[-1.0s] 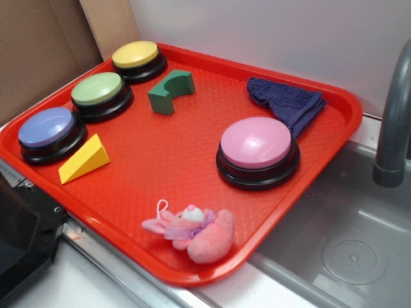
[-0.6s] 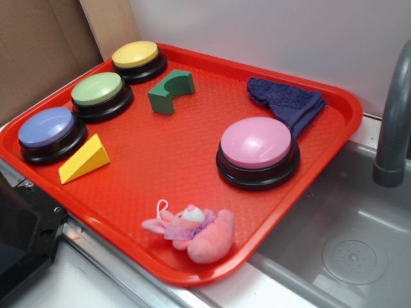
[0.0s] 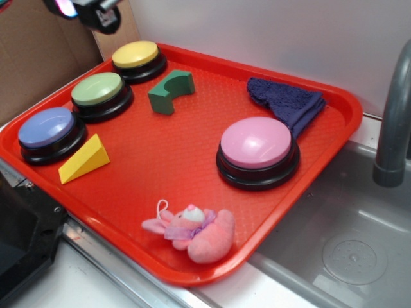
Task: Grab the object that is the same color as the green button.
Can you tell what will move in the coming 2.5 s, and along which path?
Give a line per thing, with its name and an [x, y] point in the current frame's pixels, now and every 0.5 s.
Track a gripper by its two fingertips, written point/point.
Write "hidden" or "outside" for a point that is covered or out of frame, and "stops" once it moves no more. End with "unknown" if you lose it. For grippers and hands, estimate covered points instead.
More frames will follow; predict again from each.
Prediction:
green arch block: [171, 91] [171, 91] [171, 91] [170, 86] [157, 51] [130, 21]
robot's right gripper: [75, 19]/[107, 28] [135, 60]/[169, 72] [155, 88]/[189, 101] [163, 95]/[184, 102] [155, 53]/[171, 60] [122, 20]/[138, 25]

